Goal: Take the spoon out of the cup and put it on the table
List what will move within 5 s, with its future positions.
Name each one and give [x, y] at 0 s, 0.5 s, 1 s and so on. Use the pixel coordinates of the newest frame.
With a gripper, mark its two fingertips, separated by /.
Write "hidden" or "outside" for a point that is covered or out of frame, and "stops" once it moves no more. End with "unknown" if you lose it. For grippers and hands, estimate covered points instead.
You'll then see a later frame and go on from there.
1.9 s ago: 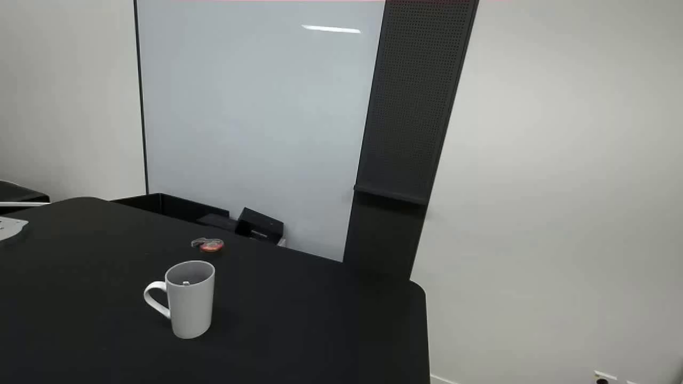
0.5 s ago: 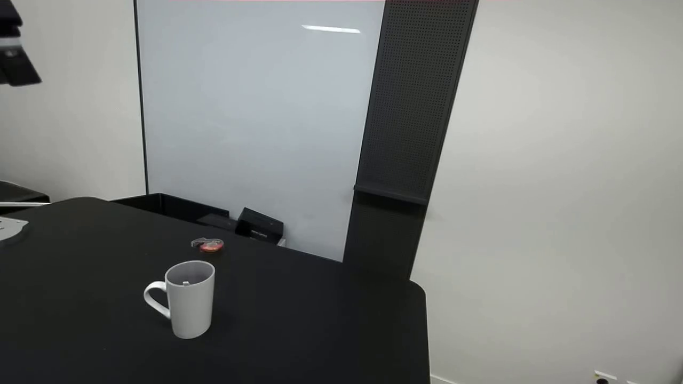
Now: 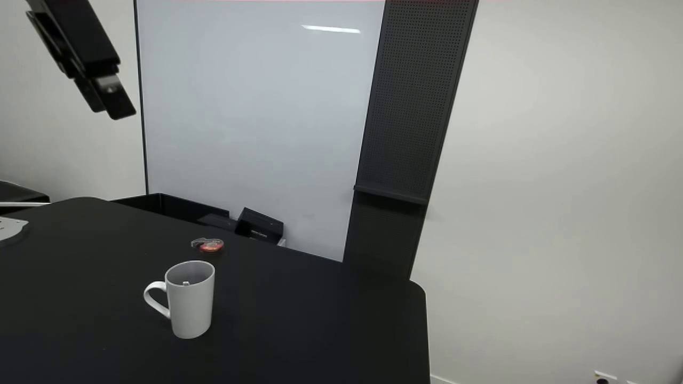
gripper: [126, 115]/[107, 109] [186, 165]/[167, 144] [208, 203]/[199, 173] [204, 234]/[201, 203] [192, 241]/[192, 211] [172, 255]/[183, 224] [162, 256]/[173, 224] [172, 263]/[181, 231] [181, 271]/[189, 238] [185, 281]/[193, 248] [187, 288]/[195, 254]

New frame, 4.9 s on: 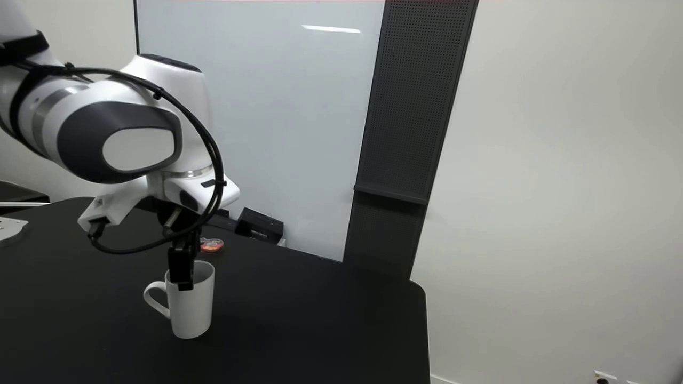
white plastic spoon: hidden hidden hidden hidden hidden [195, 286] [184, 246] [173, 206] [156, 210] [139, 225] [121, 239]
gripper: [187, 287]/[194, 253] [187, 293]/[194, 258] [184, 288]/[189, 262] [186, 281]/[188, 274] [198, 276]/[199, 275] [197, 264]/[198, 263] [206, 232]/[206, 231] [185, 182]/[185, 181] [130, 175]/[130, 174] [108, 182]/[108, 181] [100, 224]/[101, 223]

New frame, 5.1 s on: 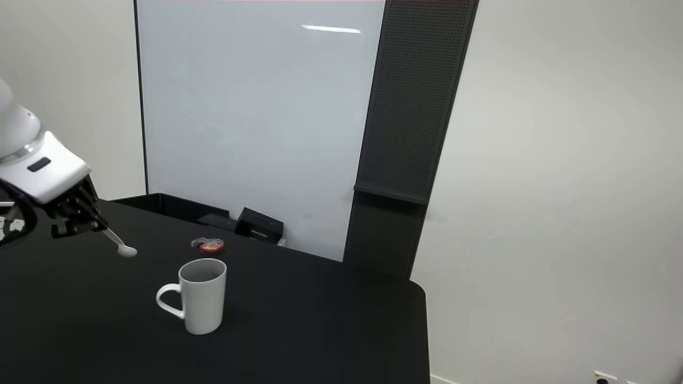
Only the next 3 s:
white plastic spoon: [118, 241] [110, 262] [102, 283] [90, 301] stops
gripper: [101, 227]/[101, 225] [99, 243]/[99, 241] [93, 265]/[94, 264] [85, 289]/[90, 270] [66, 318]/[80, 281] [95, 297]/[83, 273] [100, 291]/[81, 271]

